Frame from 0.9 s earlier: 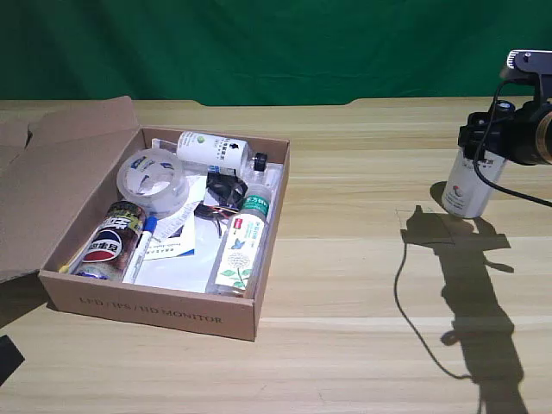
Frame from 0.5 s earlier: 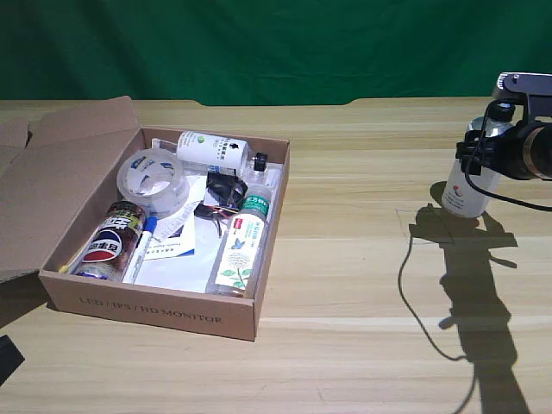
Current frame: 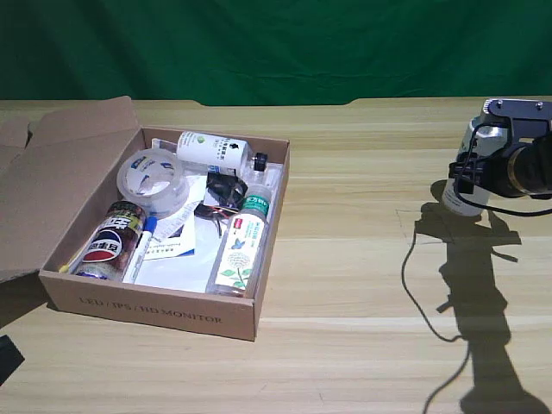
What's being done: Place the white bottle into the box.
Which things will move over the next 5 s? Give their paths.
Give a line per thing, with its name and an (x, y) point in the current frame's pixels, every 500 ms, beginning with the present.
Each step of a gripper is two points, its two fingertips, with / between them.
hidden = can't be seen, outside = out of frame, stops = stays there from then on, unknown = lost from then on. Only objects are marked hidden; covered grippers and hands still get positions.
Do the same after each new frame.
large white bottle with black cap: (479, 162) (484, 158) (485, 155) (485, 143) (421, 93) (272, 90) (191, 163) (189, 185) (186, 217) (175, 221) (164, 220)
black robot gripper: (452, 178)/(467, 155) (448, 174)/(466, 153) (447, 172)/(466, 153) (446, 161)/(465, 144) (391, 123)/(413, 101) (247, 132)/(274, 107) (175, 209)/(195, 183) (173, 231)/(191, 205) (175, 243)/(185, 211) (253, 186)/(260, 155) (346, 115)/(351, 88)

